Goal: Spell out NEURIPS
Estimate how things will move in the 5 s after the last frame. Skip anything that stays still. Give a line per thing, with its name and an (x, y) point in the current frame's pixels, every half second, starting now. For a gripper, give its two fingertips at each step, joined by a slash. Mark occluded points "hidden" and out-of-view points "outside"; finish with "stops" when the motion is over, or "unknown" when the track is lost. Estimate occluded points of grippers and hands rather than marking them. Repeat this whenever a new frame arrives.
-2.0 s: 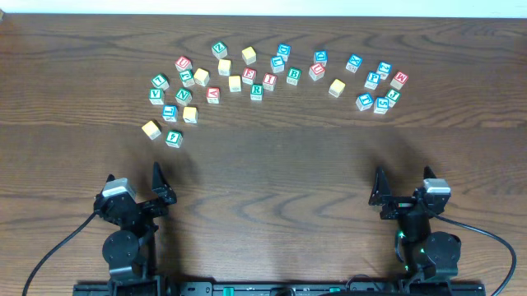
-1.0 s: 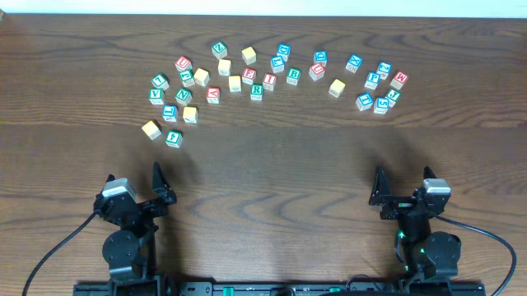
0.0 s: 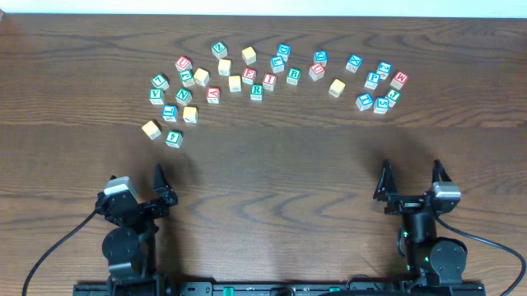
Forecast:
robot's left gripper: (115, 176)/(157, 166) (103, 127)/(151, 121) (104, 75)/(153, 74) (107, 61)/(154, 59) (129, 54)/(173, 56) (145, 62)/(178, 65) (170, 84)/(189, 86) (175, 89)/(192, 91) (178, 96)/(194, 97) (182, 98)/(191, 99) (171, 78)/(180, 78)
robot's right gripper: (388, 160)/(433, 161) (394, 149)/(447, 146) (370, 109)/(417, 97) (352, 52)/(393, 33) (326, 53)/(359, 25) (349, 41)/(387, 48) stops

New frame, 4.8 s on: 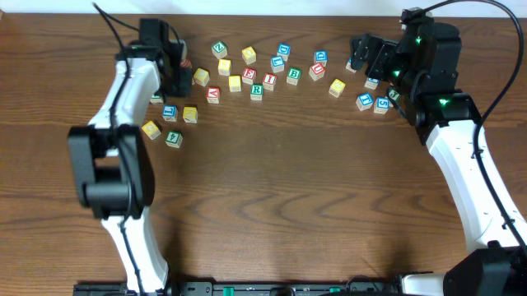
robot's left gripper: (178, 87)/(187, 88) (202, 106)/(212, 106) (235, 121)/(245, 121) (242, 132)/(251, 132) (240, 132)/(249, 132) (237, 132)/(250, 132) (237, 132)/(250, 132) (234, 118)/(253, 120) (212, 87)/(240, 88) (167, 84)/(195, 80) (152, 83)/(180, 79)
robot's right gripper: (352, 39)/(389, 49) (352, 39)/(389, 49) (352, 39)/(389, 49) (352, 39)/(389, 49) (352, 39)/(389, 49) (352, 39)/(389, 49) (352, 39)/(389, 49) (352, 39)/(389, 49) (351, 41)/(388, 50) (337, 37)/(375, 43) (290, 25)/(323, 30)

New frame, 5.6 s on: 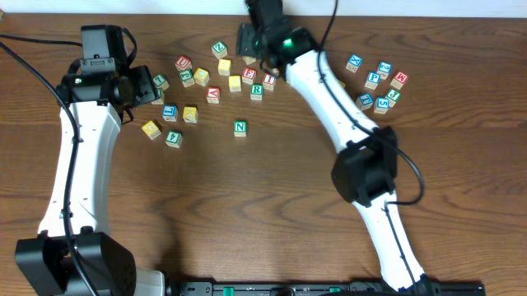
red E block: (249, 76) (249, 76) hidden hidden hidden hidden (266, 104) (264, 123) (254, 123) stops
robot's right gripper: (242, 38)/(265, 42) (242, 62)/(258, 66) (244, 69)/(259, 72) (247, 71)/(257, 73) (250, 71)/(257, 72) (254, 62)/(262, 62) (260, 99)/(268, 99) (260, 118)/(267, 117) (249, 118)/(257, 117) (247, 119)/(259, 117) (249, 115)/(261, 114)

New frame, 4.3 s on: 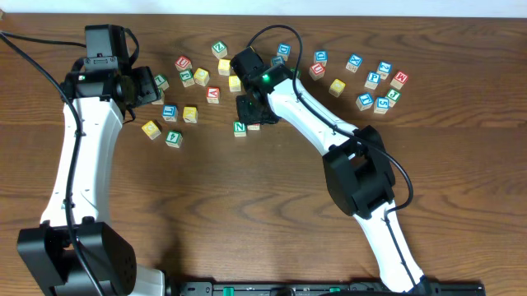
robot's left gripper: (121, 93)/(150, 86) (122, 94)/(150, 86) (122, 94)/(150, 86) (122, 95)/(160, 82) (136, 92)/(173, 79) (151, 85)/(189, 74) (156, 84)/(194, 74) (158, 82)/(196, 72) (158, 81)/(196, 72) (158, 75)/(196, 70) (163, 45)/(199, 50)
robot's right gripper: (248, 118)/(259, 117) (248, 119)/(259, 118) (258, 81)/(271, 81) (280, 52)/(302, 53) (288, 18)/(314, 21) (289, 25)/(316, 28) (289, 27)/(316, 30) stops

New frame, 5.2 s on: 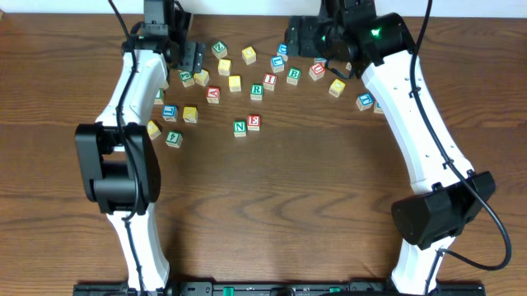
robot's left gripper: (167, 49)/(199, 57) (167, 62)/(191, 68) (170, 58)/(191, 64) (170, 61)/(191, 67) (168, 56)/(194, 63) (170, 52)/(195, 59) (176, 62)/(194, 66) (180, 63)/(191, 65) (177, 56)/(187, 57) (177, 61)/(187, 61) (193, 57)/(204, 58)

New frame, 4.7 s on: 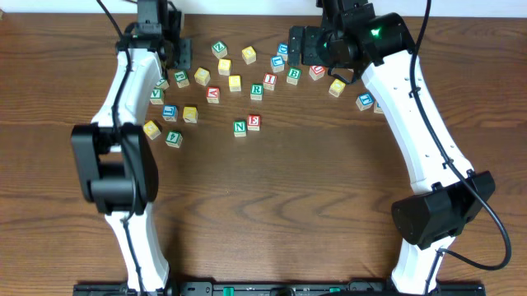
robot's left gripper: (178, 52)/(188, 53) (197, 73)/(208, 72) (209, 74)/(219, 73) (247, 93)/(257, 93) (275, 120)/(284, 120) (270, 128)/(285, 128) (271, 123)/(287, 124) (248, 85)/(271, 87) (186, 86)/(216, 86) (179, 84)/(211, 86) (179, 85)/(211, 87)
robot's right gripper: (291, 49)/(333, 53) (291, 49)/(333, 53) (293, 48)/(336, 52) (387, 32)/(427, 51) (396, 41)/(436, 61) (396, 43)/(436, 61) (397, 45)/(437, 64) (397, 46)/(438, 65) (395, 48)/(436, 66) (382, 48)/(422, 61) (367, 45)/(411, 56)

